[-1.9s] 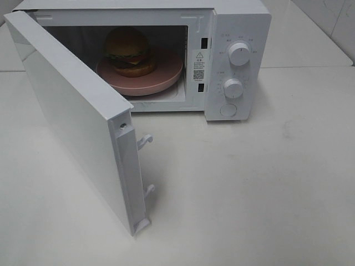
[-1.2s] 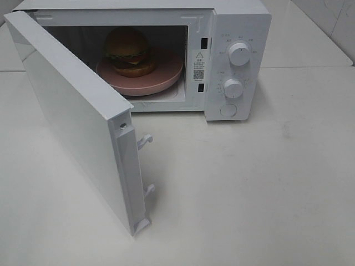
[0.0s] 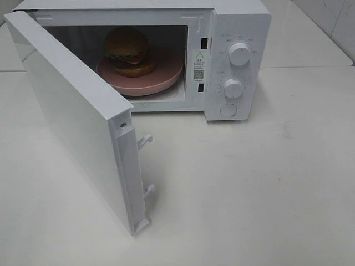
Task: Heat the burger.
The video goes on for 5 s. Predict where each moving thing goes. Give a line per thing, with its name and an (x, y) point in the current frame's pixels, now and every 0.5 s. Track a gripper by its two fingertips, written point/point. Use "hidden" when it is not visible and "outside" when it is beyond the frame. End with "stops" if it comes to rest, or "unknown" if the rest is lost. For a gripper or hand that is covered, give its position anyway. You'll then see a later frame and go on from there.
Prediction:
white microwave door: (75, 117) (75, 117) (75, 117) (75, 117) (75, 117) (75, 117) (75, 117) (76, 117) (102, 98) (109, 84) (113, 72)
left gripper: outside outside outside outside outside outside outside (53, 101)/(49, 96) (94, 94)/(90, 90) (129, 78)/(124, 75) (161, 62)/(155, 61)

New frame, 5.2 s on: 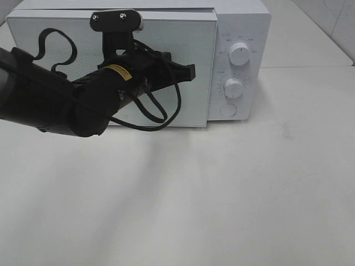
left gripper: (169, 58)/(164, 57) (186, 57)/(180, 55) (184, 57)/(176, 55) (216, 133)/(181, 126) (179, 173)/(127, 150) (91, 150)/(45, 132) (29, 120)/(0, 105) outside outside outside outside

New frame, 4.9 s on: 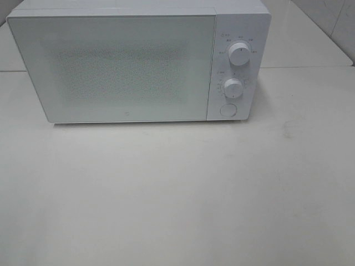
right gripper: outside outside outside outside outside outside outside outside outside (288, 106)/(337, 101) (252, 103)/(300, 101)

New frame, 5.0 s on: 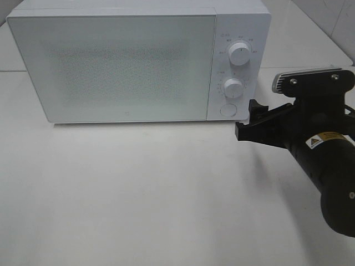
right gripper: (252, 103)/(300, 101) (229, 99)/(274, 97) (220, 90)/(260, 89) (218, 85)/(255, 84) (215, 85)/(248, 85) (220, 85)/(245, 87) (225, 85)/(242, 89) (228, 81)/(239, 94) (233, 79)/(234, 97) stops

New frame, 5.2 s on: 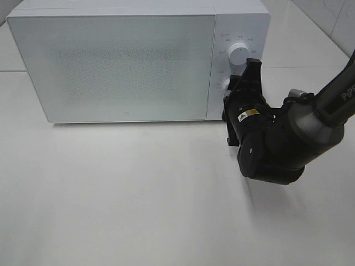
right gripper: (236, 79)/(231, 97) (231, 75)/(229, 112) (218, 90)/(234, 127) (206, 125)/(221, 140) (222, 135)/(241, 139) (257, 134)/(291, 139) outside outside outside outside outside

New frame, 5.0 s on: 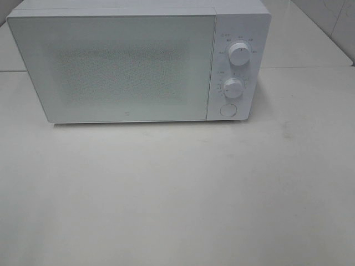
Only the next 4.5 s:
right gripper: outside outside outside (337, 94)/(354, 93) (317, 97)/(346, 96) (281, 117)/(300, 118) (248, 119)/(260, 120) (224, 120)/(232, 121) (237, 117)/(242, 119) (239, 123)/(241, 129)

